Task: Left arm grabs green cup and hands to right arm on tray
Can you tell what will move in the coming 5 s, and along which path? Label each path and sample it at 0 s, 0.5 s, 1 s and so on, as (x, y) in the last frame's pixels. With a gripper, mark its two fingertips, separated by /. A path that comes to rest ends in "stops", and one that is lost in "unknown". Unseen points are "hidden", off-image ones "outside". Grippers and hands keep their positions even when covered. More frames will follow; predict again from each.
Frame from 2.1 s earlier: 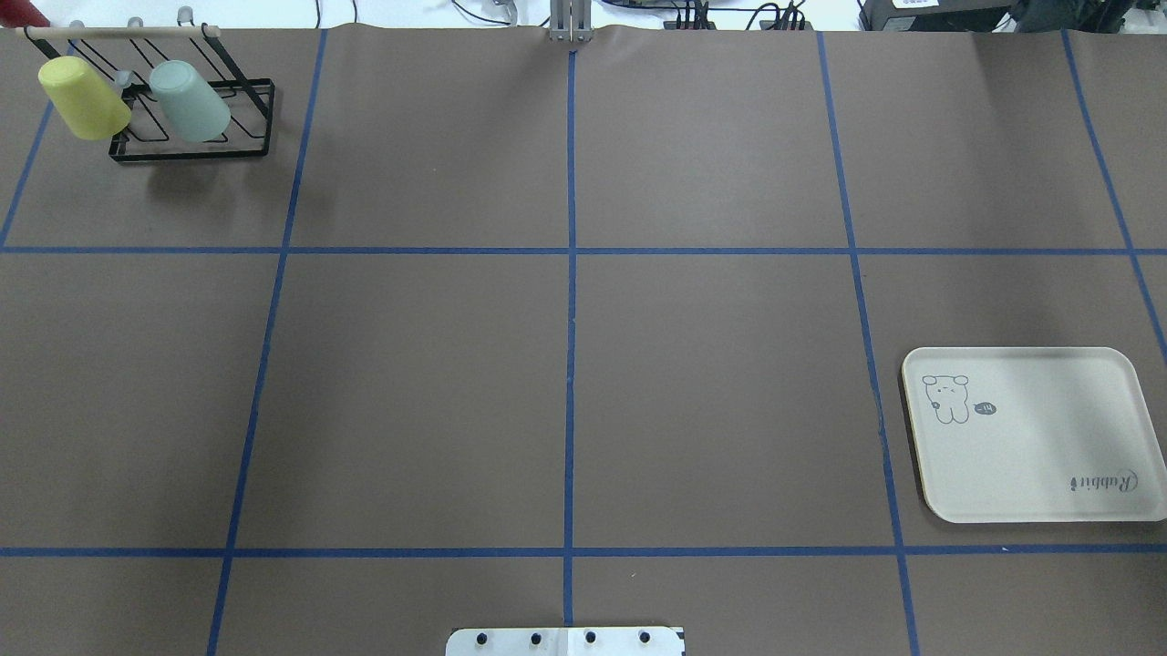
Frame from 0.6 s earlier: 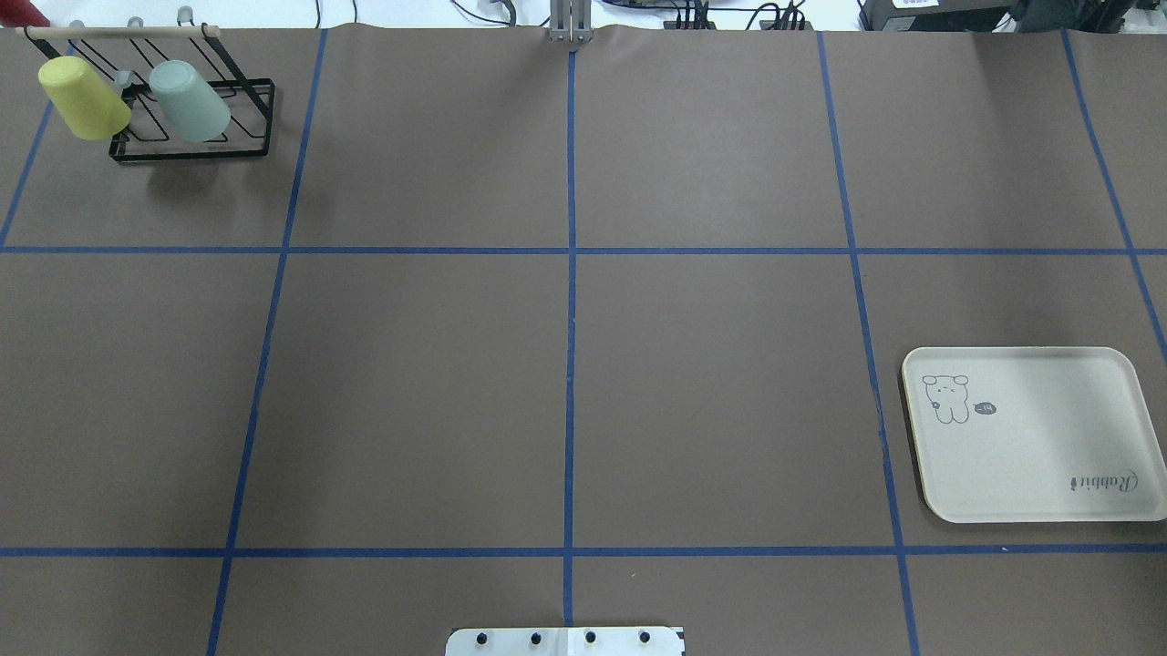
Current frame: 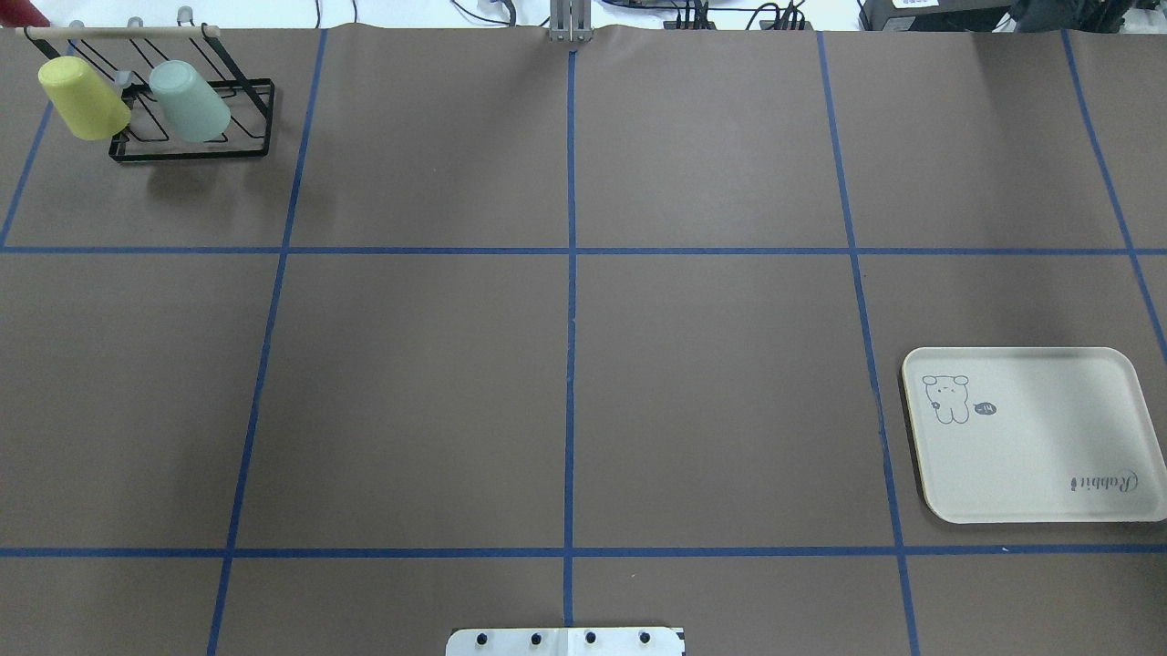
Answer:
robot's left gripper: outside outside/(46, 160) (73, 112)/(149, 112) (119, 89)/(190, 89) (120, 83)/(189, 84) (138, 85)/(206, 89) (142, 86)/(210, 93) (150, 85)/(217, 92) (154, 91)/(220, 98) (151, 91)/(216, 99) (157, 88)/(208, 95)

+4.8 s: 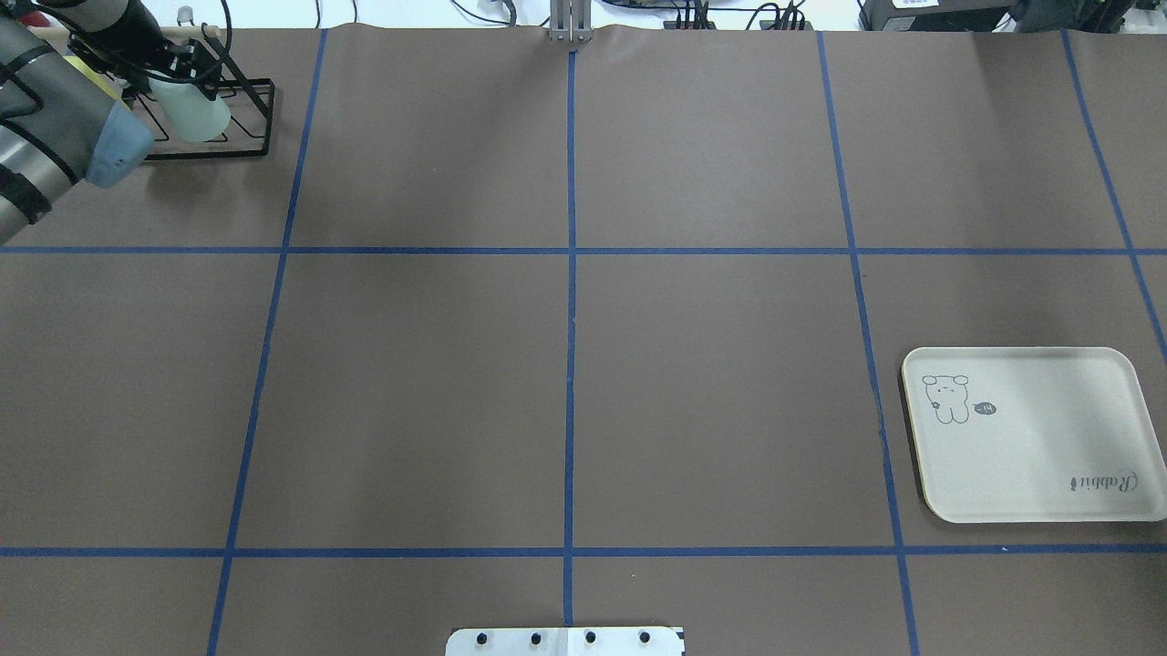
pale green cup: (190, 100) (189, 94) (175, 66) (177, 65) (307, 129) (567, 232) (676, 247) (702, 230) (667, 194) (648, 173) (651, 178)
robot's left gripper: (149, 87)/(212, 96) (164, 80)/(211, 86) (142, 50)/(193, 55) (119, 30)/(178, 32) (275, 128)/(330, 108) (530, 237)/(580, 193) (643, 264)/(686, 204) (674, 227)/(703, 151) (628, 220)/(637, 138) (621, 215)/(624, 131) (626, 226)/(628, 141)
robot's right gripper: outside outside outside outside (1109, 273)/outside (1019, 246)/(1076, 245) (946, 207)/(990, 230) (884, 178)/(915, 224) (802, 177)/(813, 243) (759, 203)/(748, 276) (727, 206)/(713, 278)

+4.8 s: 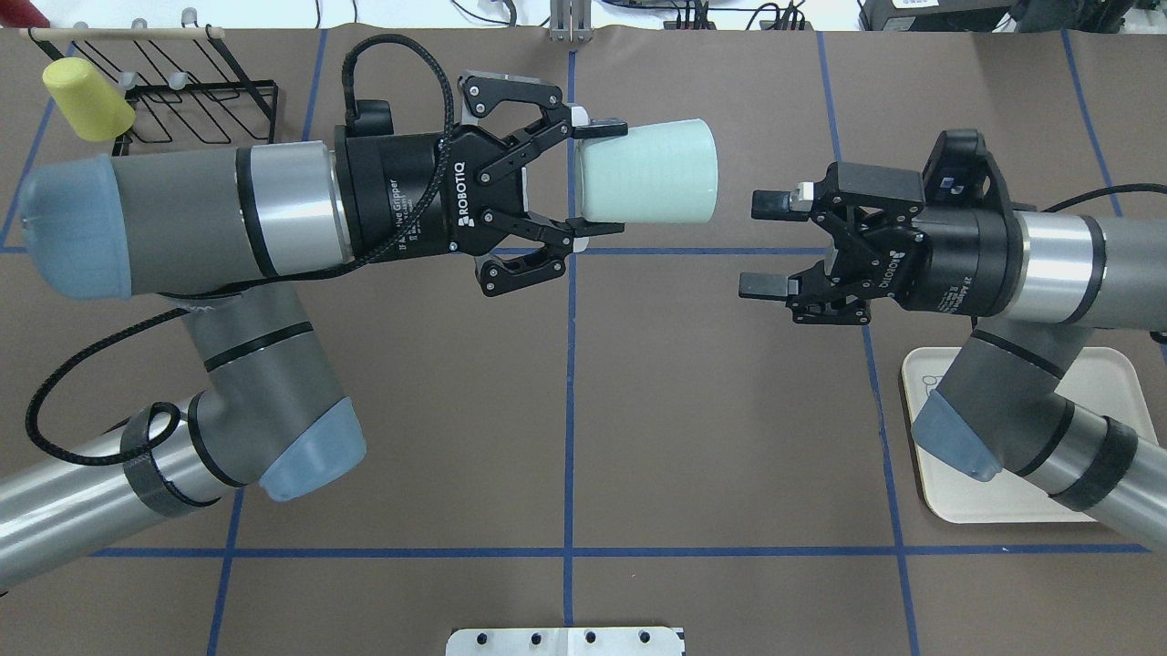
pale green cup: (649, 173) (656, 189) (668, 206) (682, 225) (691, 237) (695, 237) (700, 238) (708, 249) (721, 254) (768, 252) (857, 255)
robot's left gripper: (625, 222)/(627, 138) (629, 231)/(629, 144) (643, 253)/(644, 165) (662, 279)/(664, 191) (665, 280)/(667, 192) (671, 281)/(673, 193) (675, 283)/(678, 196) (668, 302)/(672, 185) (655, 291)/(657, 163) (599, 233)/(607, 116) (547, 196)/(569, 94)
robot's right gripper: (732, 208)/(719, 280) (724, 204)/(710, 276) (720, 202)/(706, 274) (717, 207)/(702, 273) (720, 236)/(702, 290) (713, 258)/(701, 294) (712, 271)/(706, 286) (711, 277)/(710, 281) (724, 281)/(723, 284) (770, 273)/(770, 276) (869, 277)/(870, 279)

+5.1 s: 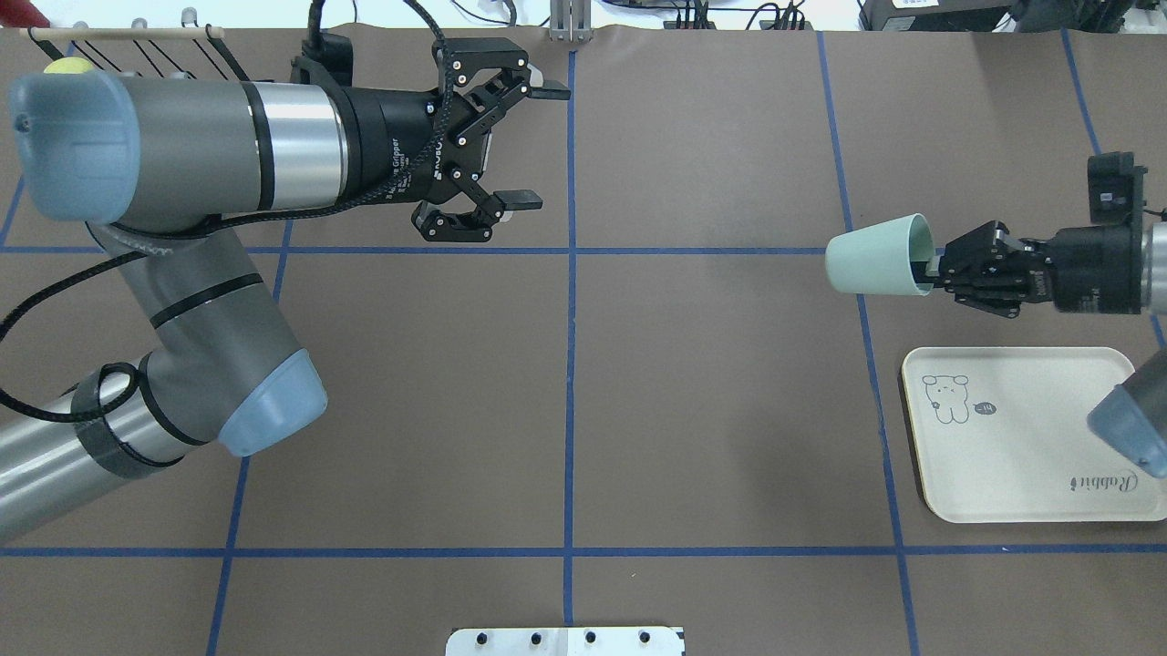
pale green cup: (881, 257) (972, 282) (1039, 331) (1064, 377) (1065, 406) (1065, 415) stops
robot's left gripper: (539, 194)/(565, 96) (522, 190)/(554, 99) (517, 192)/(549, 101) (515, 192)/(547, 102) (516, 191)/(547, 101) (516, 192)/(548, 102) (517, 192)/(548, 102) (518, 191)/(550, 100) (483, 188)/(524, 109) (297, 163)/(357, 118) (28, 162)/(104, 161)
robot's right gripper: (898, 273)/(898, 275) (996, 294)/(998, 296) (1068, 345)/(1071, 346) (1090, 382)/(1092, 382) (1089, 411)/(1091, 411) (1089, 417)/(1091, 417) (1084, 417)/(1093, 417) (1078, 397)/(1135, 403) (1115, 353)/outside outside outside

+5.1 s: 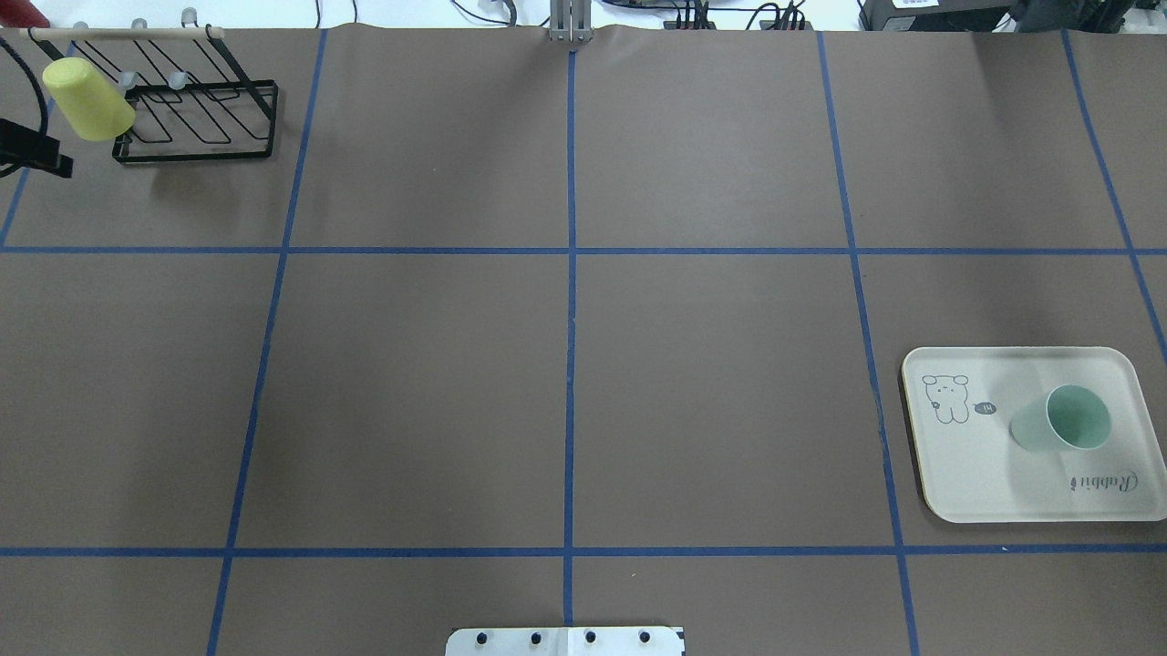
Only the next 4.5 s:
robot's left gripper: outside/(57, 170) outside outside outside outside outside outside outside outside outside

